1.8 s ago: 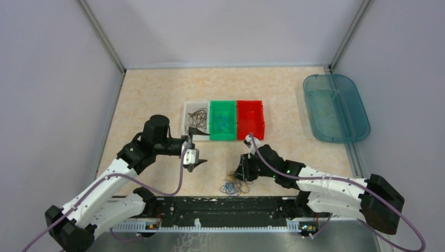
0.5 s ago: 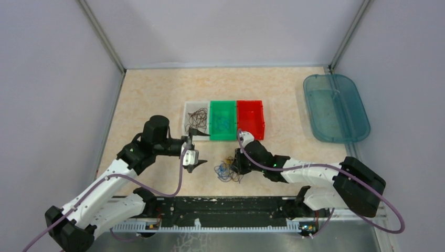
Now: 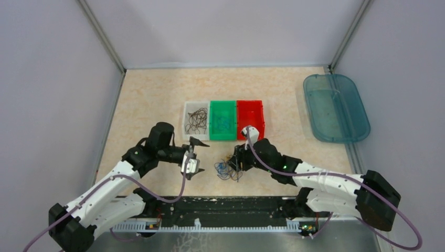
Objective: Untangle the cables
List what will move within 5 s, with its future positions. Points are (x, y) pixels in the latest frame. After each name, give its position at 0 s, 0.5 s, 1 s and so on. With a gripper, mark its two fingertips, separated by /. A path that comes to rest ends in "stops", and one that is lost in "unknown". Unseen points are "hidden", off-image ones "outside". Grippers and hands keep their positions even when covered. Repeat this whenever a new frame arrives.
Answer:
yellow cable: (232, 164) (232, 164) (233, 164) (232, 163) (232, 163) (230, 163) (224, 161) (216, 160) (217, 163) (219, 162) (218, 169)
blue cable: (225, 171) (226, 171) (226, 171) (225, 171) (225, 171) (222, 165) (222, 156) (221, 155) (223, 158) (226, 159) (227, 157)
blue cable: (228, 171) (228, 171) (229, 171) (228, 170) (227, 170) (223, 166) (222, 159) (222, 159) (223, 162) (225, 163) (225, 168)
blue cable: (224, 170) (224, 170) (225, 170) (224, 170) (223, 169) (221, 164) (222, 157) (223, 158) (225, 161) (227, 163) (229, 167)
robot's left gripper: (210, 148)/(205, 169) (211, 157)/(208, 174) (213, 160)/(212, 173) (218, 157)/(217, 167) (216, 162)/(216, 162) (216, 154)/(216, 154) (219, 141)/(219, 141) (218, 138)/(218, 138) (219, 142)/(219, 142) (222, 144)/(222, 144) (223, 138)/(223, 138)
robot's right gripper: (227, 162)/(235, 158) (232, 162)/(237, 159) (239, 153)/(244, 151) (240, 151)/(244, 150) (241, 150)/(244, 149) (227, 155)/(236, 149) (217, 155)/(223, 145) (224, 142)/(229, 131) (224, 143)/(230, 133) (212, 147)/(218, 135) (213, 146)/(219, 139)

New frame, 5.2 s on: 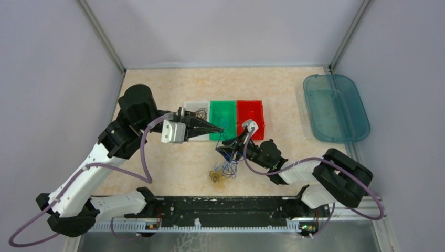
yellow cable: (216, 178) (216, 180) (216, 180) (216, 180) (216, 180) (216, 180) (216, 180) (216, 180) (216, 180) (220, 176) (225, 170)
blue cable: (227, 155) (234, 135) (233, 119) (224, 115) (224, 117) stops
blue cable: (224, 172) (222, 174) (222, 175) (222, 175) (222, 175) (222, 175) (222, 175) (221, 175) (220, 175) (221, 168) (221, 159)
blue cable: (229, 169) (227, 172) (227, 172) (227, 172) (227, 172) (227, 172) (227, 172) (227, 172) (225, 172) (223, 165) (220, 155)
robot's left gripper: (224, 132)/(224, 132) (227, 112)/(227, 112) (220, 95)/(220, 95) (219, 100)/(219, 100) (211, 94)/(211, 94) (221, 104)/(221, 104) (223, 111)/(224, 123) (221, 103)/(222, 125) (214, 115)/(216, 138) (213, 121)/(214, 144) (215, 143)/(212, 165)
robot's right gripper: (216, 148)/(222, 142) (222, 153)/(230, 147) (245, 140)/(256, 139) (254, 140)/(266, 140) (256, 138)/(268, 138) (257, 137)/(269, 137) (257, 138)/(269, 138) (233, 156)/(243, 152) (227, 173)/(233, 169) (227, 165)/(228, 165) (218, 154)/(218, 153)

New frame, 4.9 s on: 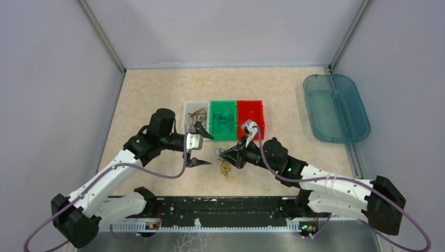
yellow cable: (226, 170) (220, 171) (218, 171) (218, 169) (218, 166) (218, 163) (229, 149) (220, 161) (231, 164) (223, 164) (225, 169)
blue cable: (222, 159) (217, 160) (216, 161) (217, 156) (218, 153) (218, 153) (224, 143) (219, 140) (222, 140) stops
blue cable: (221, 155) (216, 155) (216, 157) (218, 157) (219, 156) (218, 156) (225, 157) (212, 161) (218, 164) (213, 162) (214, 162)
robot's left gripper: (214, 140)/(211, 163) (216, 151)/(214, 165) (217, 158)/(217, 161) (216, 152)/(216, 152) (221, 148)/(221, 148) (223, 149)/(223, 149) (221, 141)/(221, 141) (217, 136)/(217, 136) (217, 137)/(217, 137) (219, 140)/(219, 140) (223, 136)/(223, 136)
robot's right gripper: (219, 155)/(220, 154) (216, 152)/(216, 151) (215, 152)/(215, 151) (216, 157)/(219, 152) (219, 154)/(225, 146) (217, 150)/(223, 143) (235, 144)/(239, 142) (233, 153)/(244, 144) (213, 155)/(221, 141) (208, 148)/(213, 139) (207, 154)/(210, 147)

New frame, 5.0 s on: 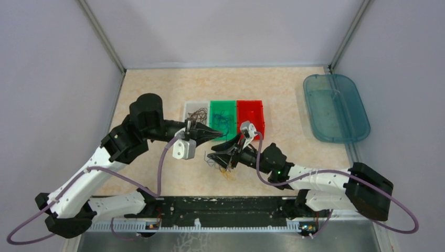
yellow cable: (226, 170) (229, 172) (231, 154) (223, 139) (211, 127) (220, 152) (221, 154) (221, 155) (221, 149) (217, 155) (221, 145)
blue cable: (223, 141) (225, 131) (223, 112) (209, 90) (194, 73) (210, 103) (211, 106) (212, 108) (211, 105) (207, 104) (198, 96)
blue cable: (214, 162) (217, 165) (226, 169) (225, 152) (220, 128) (228, 156) (228, 160) (229, 163) (226, 156) (224, 158) (229, 148)
robot's left gripper: (223, 136)/(223, 136) (227, 121)/(227, 121) (223, 92)/(223, 92) (205, 51)/(205, 51) (189, 54)/(189, 54) (208, 77)/(208, 77) (207, 79)/(207, 79) (209, 82)/(209, 82) (208, 82)/(208, 82) (203, 78)/(203, 78) (193, 76)/(193, 76)
robot's right gripper: (207, 154)/(211, 148) (216, 160)/(221, 156) (221, 166)/(227, 161) (230, 168)/(234, 165) (231, 166)/(242, 158) (221, 156)/(231, 144) (217, 156)/(225, 144) (227, 162)/(237, 146) (227, 161)/(238, 146) (224, 159)/(233, 149) (234, 147)/(234, 146)

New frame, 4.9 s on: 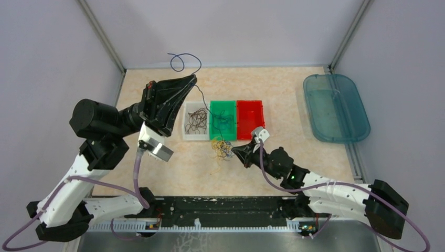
yellow cable: (220, 148) (227, 125) (199, 135) (170, 145) (224, 120) (186, 142) (192, 179) (188, 163) (201, 169) (203, 178) (200, 162)
blue cable: (202, 100) (170, 70) (158, 79) (145, 88) (165, 86) (151, 94) (145, 115) (158, 113) (173, 118) (176, 120) (178, 115)
blue cable: (227, 150) (246, 139) (245, 136) (244, 133) (243, 118) (226, 121) stops
robot's left gripper: (196, 78)/(196, 78) (148, 40)/(148, 40) outside (119, 42)/(119, 42) (144, 70)/(144, 70) (146, 75)/(146, 75) (130, 75)/(130, 75) (146, 85)/(146, 85) (167, 93)/(167, 93) (169, 95)/(169, 95) (174, 93)/(174, 93)
robot's right gripper: (232, 148)/(232, 148) (253, 142)/(253, 142) (262, 145)/(263, 145) (257, 136)/(258, 136) (240, 112)/(240, 112) (227, 109)/(228, 109) (222, 112)/(225, 111) (216, 106)/(229, 100) (210, 144)/(219, 130) (204, 165)/(206, 151) (204, 167)/(205, 153)

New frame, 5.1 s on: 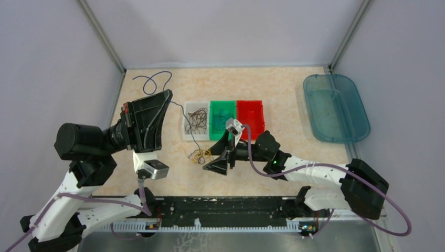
yellow cable: (201, 157) (203, 158) (214, 166) (222, 172) (224, 171) (227, 169) (228, 168) stops
blue cable: (179, 114) (175, 112) (167, 93) (166, 87) (189, 97) (213, 107) (221, 107) (213, 103) (216, 110) (216, 107) (218, 103)
robot's left gripper: (173, 93)/(173, 93) (171, 92)/(171, 92) (166, 79)/(166, 79) (116, 43)/(116, 43) (146, 58)/(146, 58) (214, 81)/(214, 81) (210, 76)/(210, 76) (200, 61)/(200, 61) (204, 81)/(204, 81) (206, 71)/(206, 71) (208, 66)/(208, 66)
robot's right gripper: (202, 166)/(204, 153) (202, 159)/(202, 156) (212, 155)/(212, 155) (236, 168)/(236, 167) (234, 163)/(236, 161) (233, 163)/(247, 152) (239, 157)/(255, 148) (242, 157)/(259, 149) (245, 150)/(262, 144) stops

